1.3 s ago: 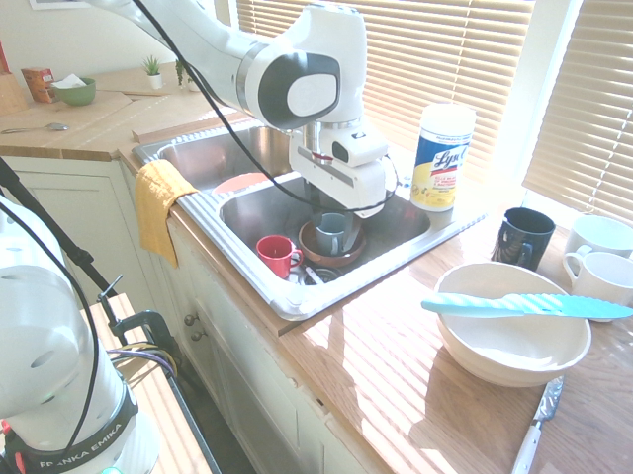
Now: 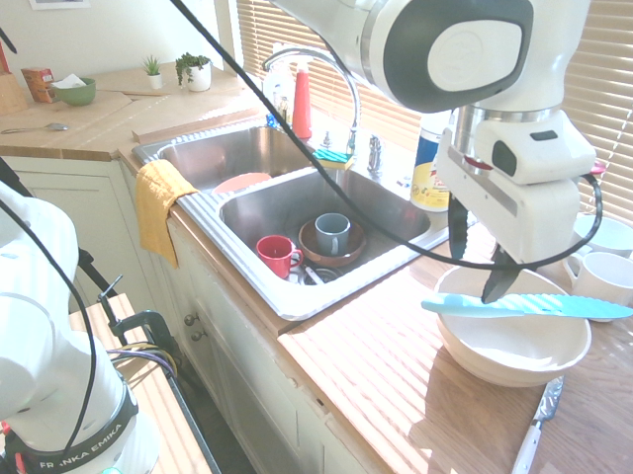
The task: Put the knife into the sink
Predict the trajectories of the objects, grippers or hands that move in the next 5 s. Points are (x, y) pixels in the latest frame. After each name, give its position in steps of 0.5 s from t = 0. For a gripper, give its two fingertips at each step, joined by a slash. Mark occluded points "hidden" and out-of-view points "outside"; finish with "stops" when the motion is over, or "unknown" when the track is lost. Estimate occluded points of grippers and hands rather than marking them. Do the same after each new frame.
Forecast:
light blue plastic knife: (529, 306) (529, 306) (529, 306) (529, 307) (531, 305) (530, 278) (452, 189) (352, 175) (326, 212) (321, 252) (325, 267)
gripper: (492, 296)/(461, 256) (504, 327)/(474, 283) (508, 335)/(478, 290) (505, 334)/(484, 301) (503, 325)/(492, 308) (501, 303)/(495, 295) (452, 204)/(445, 198) (350, 187)/(343, 184) (320, 227)/(313, 225) (315, 265)/(310, 262) (317, 280)/(312, 277)

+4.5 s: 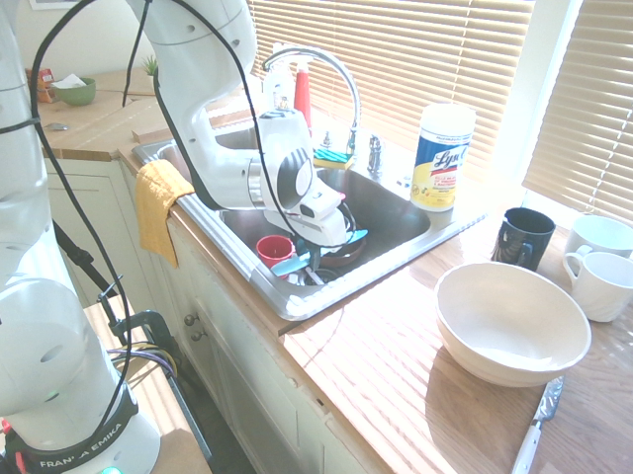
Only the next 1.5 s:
light blue plastic knife: (320, 251) (325, 266) (324, 270) (322, 275)
gripper: (315, 264)/(310, 261) (317, 280)/(312, 277) (313, 290)/(309, 287) (314, 292)/(306, 286)

